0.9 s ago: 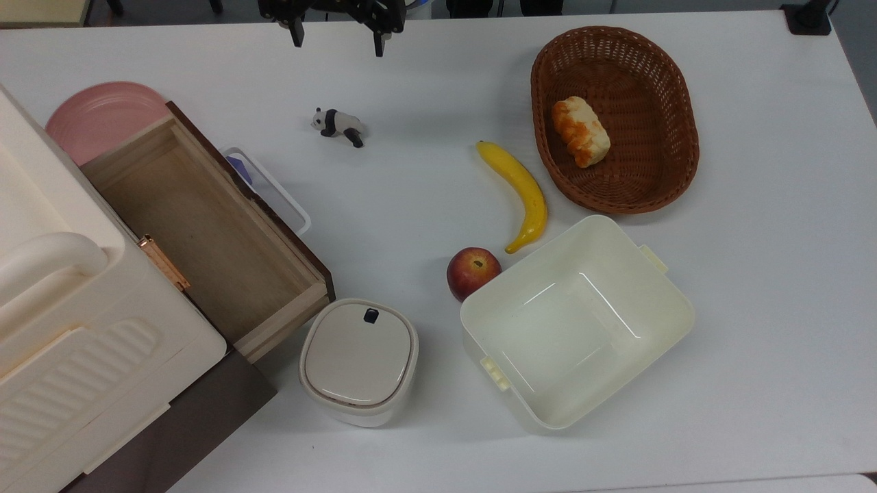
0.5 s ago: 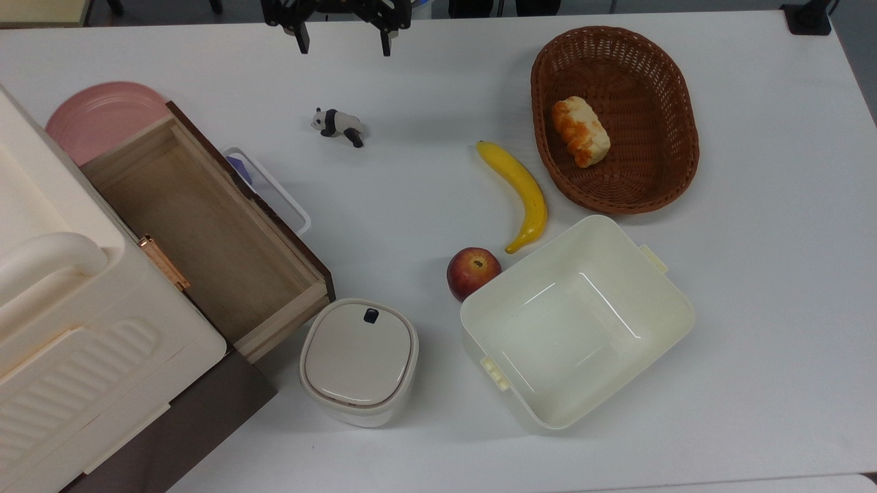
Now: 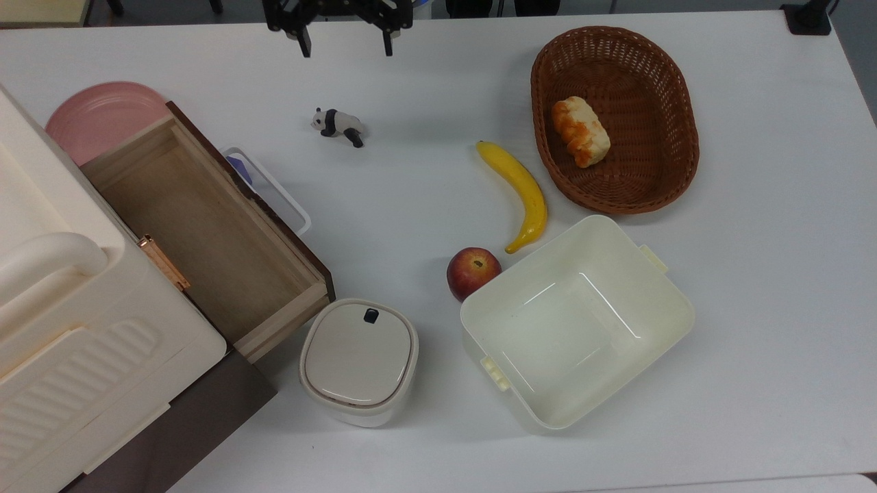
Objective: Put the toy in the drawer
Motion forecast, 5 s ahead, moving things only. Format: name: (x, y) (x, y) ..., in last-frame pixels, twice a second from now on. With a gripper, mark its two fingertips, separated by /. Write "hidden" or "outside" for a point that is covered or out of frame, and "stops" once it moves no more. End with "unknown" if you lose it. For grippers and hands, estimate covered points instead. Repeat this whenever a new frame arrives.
panda toy: (338, 126) (338, 126) (338, 126) (338, 126) (338, 126) (338, 126) (339, 126) (340, 127) (341, 131) (346, 152) (359, 163)
gripper: (311, 52)/(386, 50) (327, 80)/(385, 47) (324, 86)/(362, 44) (328, 112)/(359, 70) (319, 114)/(348, 71) (323, 131)/(350, 87) (323, 140)/(348, 97) (329, 133)/(340, 116) (329, 137)/(340, 119) (328, 156)/(345, 141) (341, 165)/(365, 154)

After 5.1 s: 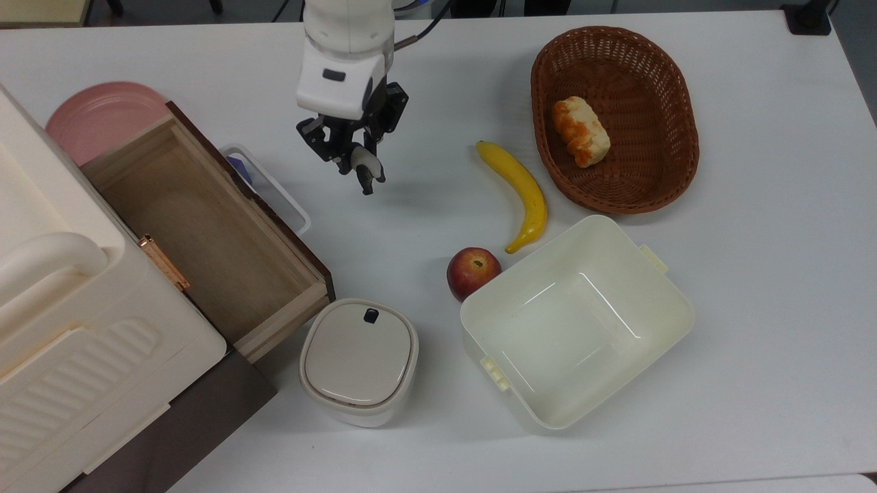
panda toy: (362, 164) (285, 159) (206, 169) (177, 184) (186, 192) (208, 201) (211, 218) stops
gripper: (344, 166)/(368, 155) (279, 160)/(310, 152) (183, 168)/(217, 164) (163, 185)/(196, 182) (170, 192)/(202, 189) (163, 192)/(210, 187) (159, 191)/(218, 185) (268, 127)/(340, 121) (338, 75)/(413, 79) (288, 54)/(364, 70) (293, 55)/(369, 69)

